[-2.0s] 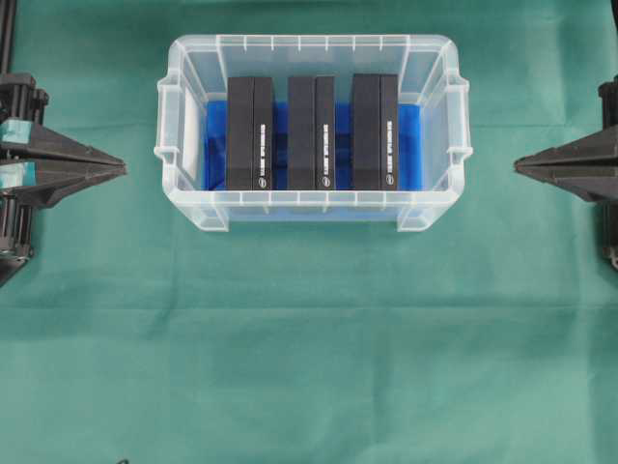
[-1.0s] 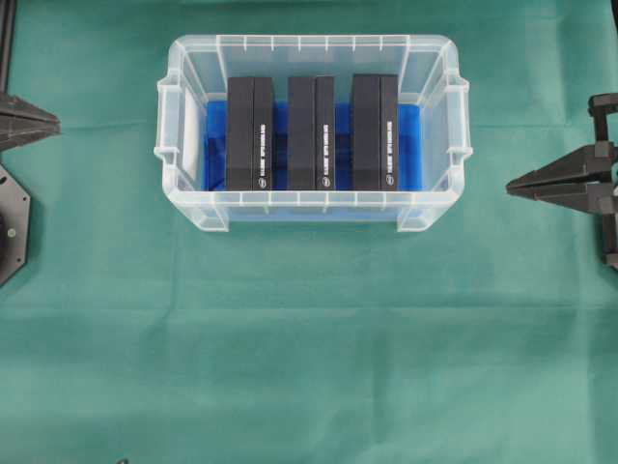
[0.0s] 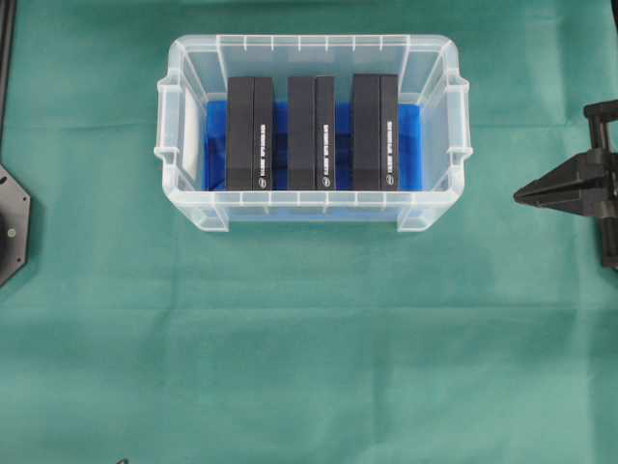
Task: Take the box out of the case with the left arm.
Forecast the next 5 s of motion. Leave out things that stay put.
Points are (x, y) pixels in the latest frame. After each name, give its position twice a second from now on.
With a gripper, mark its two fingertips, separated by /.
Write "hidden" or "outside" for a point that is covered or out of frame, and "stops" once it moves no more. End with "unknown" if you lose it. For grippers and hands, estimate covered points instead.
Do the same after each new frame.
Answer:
left gripper: outside outside outside outside outside outside outside (0, 114)/(47, 114) (4, 126)/(73, 125) (20, 119)/(98, 120) (35, 111)/(124, 115)
right gripper: (514, 194)/(515, 200) (514, 194)/(515, 200) (515, 195)/(516, 200) (516, 196)/(517, 202) (516, 195)/(517, 200) (518, 196)/(519, 202) (519, 196)/(520, 202) (520, 194)/(521, 200) (525, 192)/(525, 197) (529, 193)/(529, 198) (533, 194)/(533, 199)

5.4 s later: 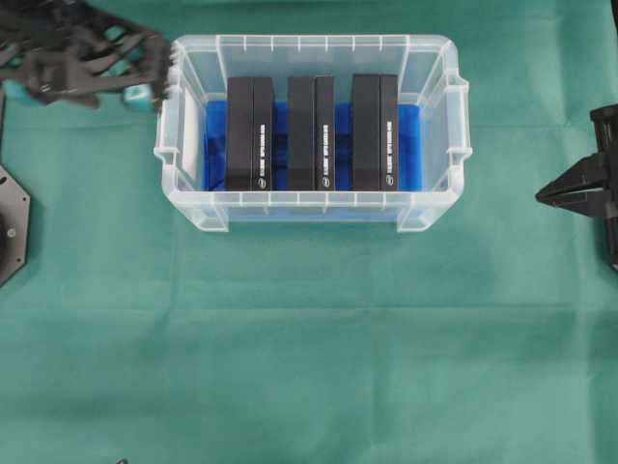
left gripper: (48, 104)/(145, 110) (155, 90)/(257, 98) (197, 87)/(303, 93) (240, 87)/(346, 95) (257, 95)/(359, 106) (264, 98)/(365, 111) (263, 98)/(364, 112) (261, 102)/(360, 117) (258, 111)/(354, 126) (258, 121)/(349, 135) (257, 131)/(344, 144)

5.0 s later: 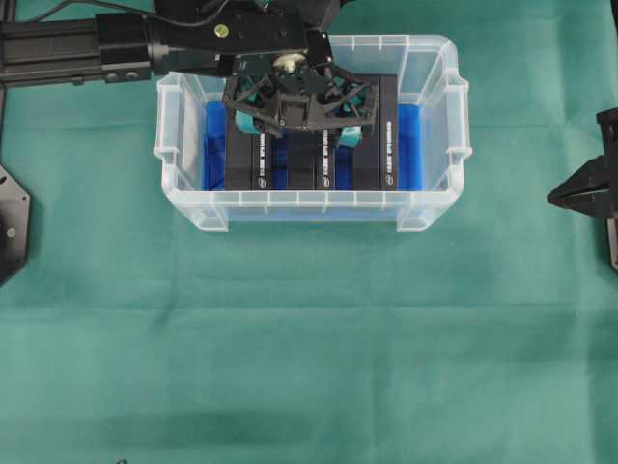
black camera box: (311, 136) (311, 136) (309, 136) (305, 133) (307, 125) (319, 109) (316, 97) (315, 95) (315, 99) (315, 104) (313, 135)
left gripper: (257, 131)/(344, 144) (257, 140)/(342, 151) (263, 142)/(339, 151) (269, 138)/(334, 144) (276, 125)/(336, 129) (286, 100)/(350, 101) (281, 83)/(350, 84) (279, 80)/(350, 80) (279, 85)/(350, 84) (279, 90)/(350, 89) (277, 126)/(348, 125)

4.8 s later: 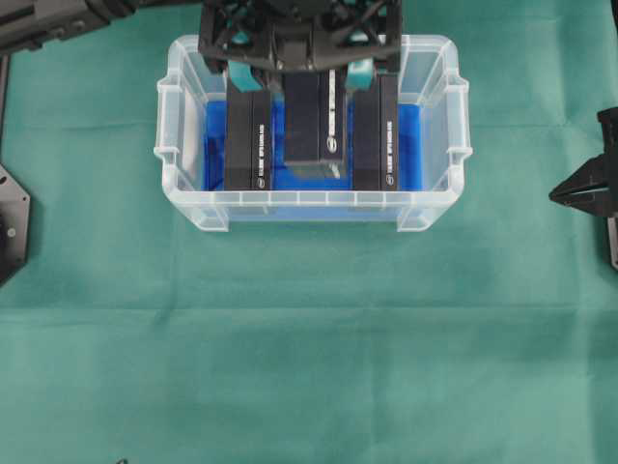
black camera box: (315, 107) (310, 185) (303, 260) (294, 309) (285, 326) (281, 340) (291, 336) (307, 334) stops
left gripper: (279, 94)/(350, 93) (274, 181)/(345, 182) (266, 266)/(339, 267) (257, 319)/(331, 321) (251, 336)/(318, 339) (251, 350)/(311, 353) (260, 345)/(321, 349) (262, 344)/(337, 350) (249, 343)/(341, 350) (244, 332)/(343, 339) (236, 314)/(347, 322)

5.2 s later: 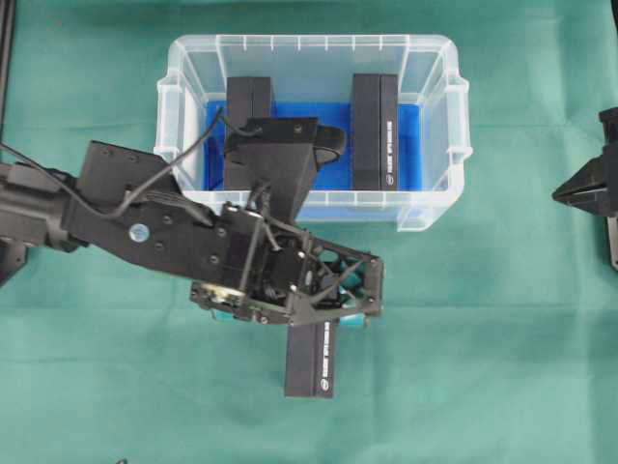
left gripper: (234, 307)/(349, 315) (119, 304)/(231, 316) (0, 286)/(98, 293) (0, 257)/(61, 261) (0, 169)/(51, 174) (0, 142)/(46, 148) (0, 139)/(54, 145) (27, 129)/(122, 131) (119, 121)/(222, 123) (146, 120)/(249, 126) (161, 119)/(265, 129)

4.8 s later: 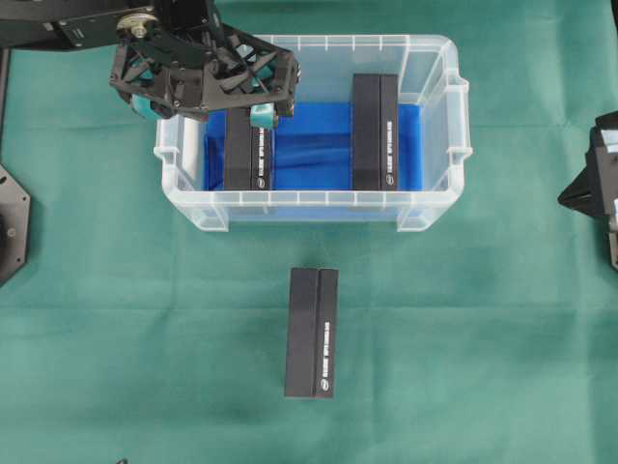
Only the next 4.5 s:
left gripper: (162, 119)/(266, 128) (161, 119)/(265, 129) (164, 120)/(266, 129) (171, 124)/(270, 133) (180, 130)/(274, 138) (188, 136)/(280, 145) (196, 141)/(284, 150) (200, 140)/(279, 147) (204, 138)/(273, 144) (205, 140)/(273, 146)

